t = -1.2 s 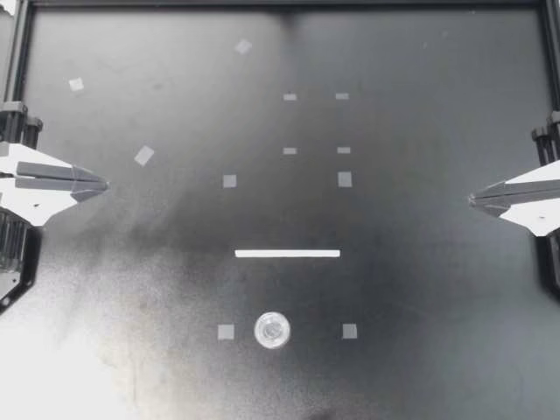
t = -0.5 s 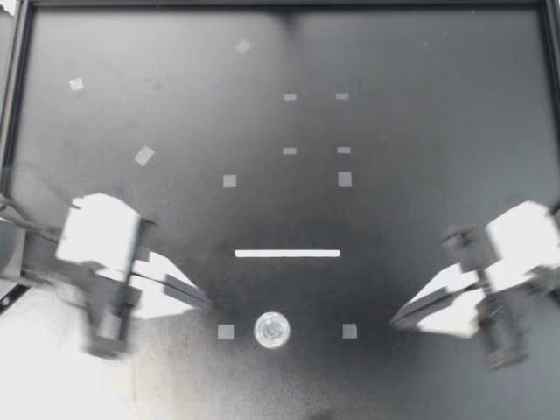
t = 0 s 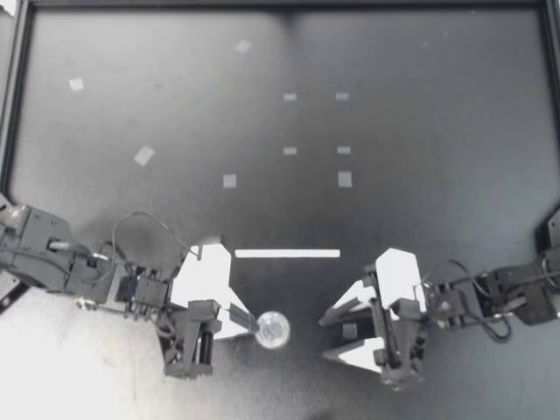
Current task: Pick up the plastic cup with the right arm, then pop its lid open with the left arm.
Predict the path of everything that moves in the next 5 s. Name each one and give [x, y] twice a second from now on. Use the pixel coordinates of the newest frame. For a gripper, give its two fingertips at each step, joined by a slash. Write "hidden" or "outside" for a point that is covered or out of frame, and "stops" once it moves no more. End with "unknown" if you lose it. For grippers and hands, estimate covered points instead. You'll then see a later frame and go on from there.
clear plastic cup: [272, 330] [272, 330] [272, 330] [275, 333] [277, 333] [277, 335] [277, 334] [307, 306] [299, 300] [290, 293] [282, 286]
clear plastic lid: [272, 330] [272, 330] [272, 330] [274, 333] [268, 333] [267, 335] [269, 334] [302, 306] [295, 299] [287, 292] [280, 285]
robot's left gripper: [249, 324]/[249, 325] [250, 325]/[250, 325] [252, 326]/[252, 326] [253, 326]/[253, 326] [256, 327]/[256, 327] [254, 326]/[254, 326] [252, 325]/[252, 325] [230, 266]/[230, 266] [243, 283]/[238, 288] [246, 280]/[237, 281] [253, 286]/[241, 288]
robot's right gripper: [332, 361]/[326, 312] [308, 363]/[305, 314] [296, 357]/[294, 309] [287, 358]/[287, 310] [285, 359]/[285, 311] [283, 352]/[283, 317] [285, 345]/[285, 326] [313, 322]/[309, 299] [306, 295]/[301, 271] [292, 301]/[287, 277] [283, 299]/[280, 276]

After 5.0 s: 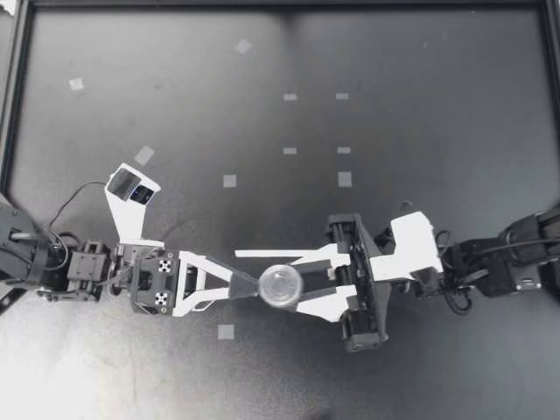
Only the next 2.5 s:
clear plastic cup: [282, 286] [286, 287] [304, 283] [307, 282] [311, 281] [314, 281]
clear plastic lid: [280, 285] [338, 235] [394, 148] stops
robot's left gripper: [253, 286]/[241, 288] [251, 282]/[236, 286] [239, 255]/[226, 307] [246, 252]/[237, 322] stops
robot's right gripper: [283, 299]/[280, 276] [288, 301]/[285, 281] [303, 299]/[299, 278] [315, 296]/[311, 274] stops

